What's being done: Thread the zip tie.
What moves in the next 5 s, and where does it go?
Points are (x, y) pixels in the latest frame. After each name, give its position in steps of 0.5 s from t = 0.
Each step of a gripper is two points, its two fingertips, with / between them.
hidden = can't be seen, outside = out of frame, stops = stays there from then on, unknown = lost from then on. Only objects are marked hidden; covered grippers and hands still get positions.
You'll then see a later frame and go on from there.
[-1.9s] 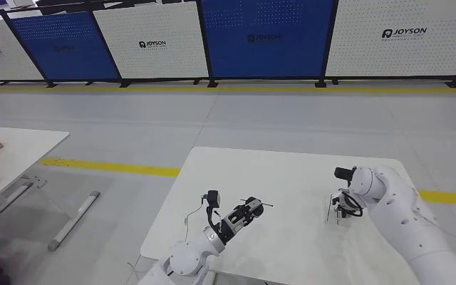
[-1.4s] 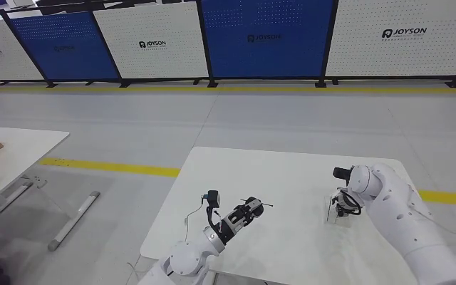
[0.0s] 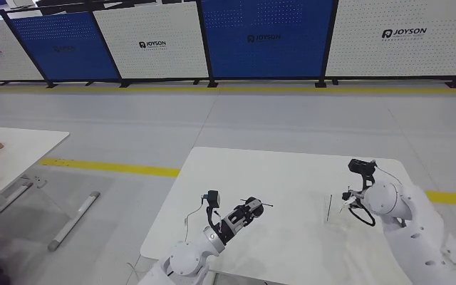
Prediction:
robot's right gripper: (345, 199)/(345, 199) (343, 197)/(343, 197) (342, 190)/(343, 190) (342, 186)/(342, 186) (338, 192)/(338, 192) (338, 192)/(338, 192) (342, 191)/(342, 192) (342, 192)/(342, 192) (342, 192)/(342, 192) (339, 195)/(339, 195) (338, 196)/(338, 196)

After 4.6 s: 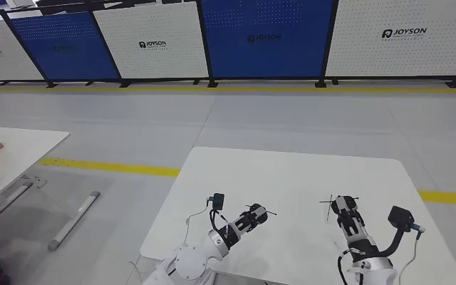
black zip tie: (339, 200) (339, 200) (339, 200) (339, 200) (340, 214) (339, 220) (326, 213) (313, 209) (305, 209) (301, 210) (301, 210)
robot's right gripper: (338, 196)/(338, 196) (338, 196)/(338, 196) (338, 196)/(338, 196) (338, 196)/(338, 196) (342, 205)/(342, 205) (337, 215)/(337, 215) (337, 207)/(337, 207) (305, 205)/(305, 205) (302, 206)/(302, 206) stops

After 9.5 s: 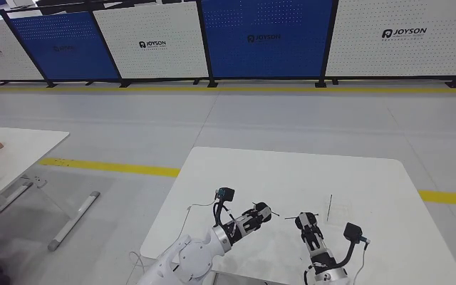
black zip tie: (301, 217) (299, 215) (297, 214) (295, 213) (294, 213) (293, 213) (293, 213) (294, 213) (292, 212) (298, 213) (298, 212)
robot's right gripper: (301, 212)/(301, 212) (296, 210)/(296, 210) (295, 210)/(295, 210) (295, 209)/(295, 209) (295, 209)/(295, 209) (292, 208)/(292, 209) (292, 208)/(292, 209) (294, 208)/(294, 209) (291, 208)/(291, 208) (296, 208)/(297, 208) (298, 208)/(298, 208)

